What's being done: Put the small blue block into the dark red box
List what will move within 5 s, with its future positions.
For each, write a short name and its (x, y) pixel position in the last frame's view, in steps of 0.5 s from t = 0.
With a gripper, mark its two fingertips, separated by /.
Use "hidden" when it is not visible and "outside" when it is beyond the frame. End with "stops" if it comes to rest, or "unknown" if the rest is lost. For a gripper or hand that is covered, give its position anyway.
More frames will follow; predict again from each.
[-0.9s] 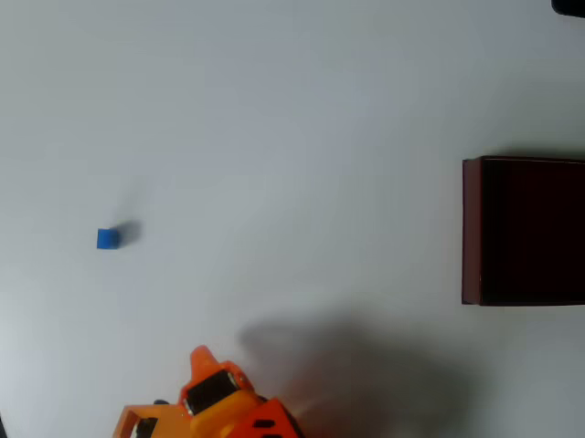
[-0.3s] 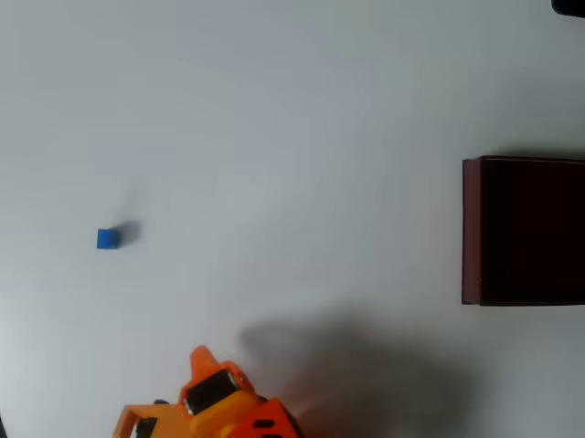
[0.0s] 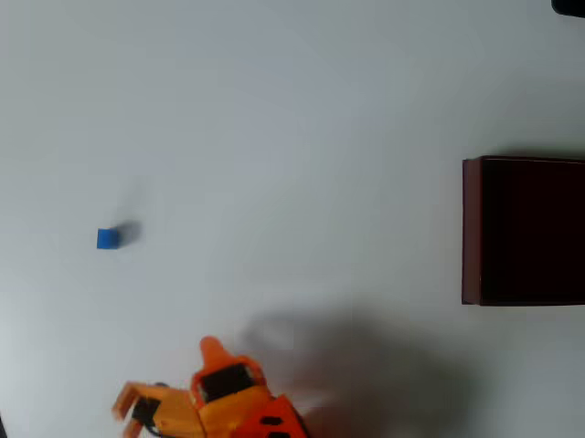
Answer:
orange robot gripper: (210, 339)/(206, 343) (242, 316)/(238, 321) (224, 306)/(218, 309) (173, 304)/(162, 303) (131, 295)/(112, 288) (128, 276)/(98, 261) (132, 256)/(100, 243) (126, 249)/(99, 237) (128, 239)/(110, 233) (174, 221)/(156, 220) (337, 222)/(320, 226)

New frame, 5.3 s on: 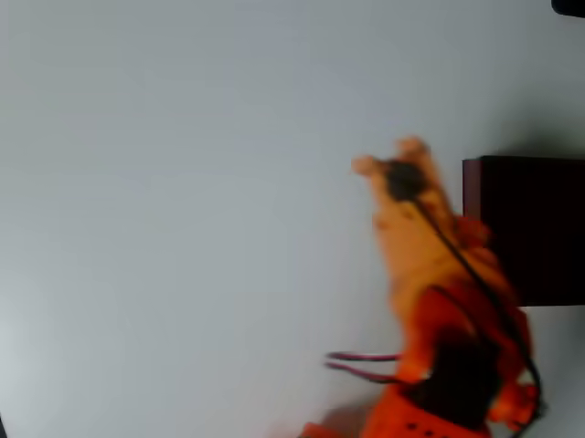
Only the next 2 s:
orange robot gripper: (478, 231)/(463, 238) (554, 251)/(537, 259) (451, 281)/(437, 288) (335, 311)/(325, 318) (219, 342)/(213, 348)

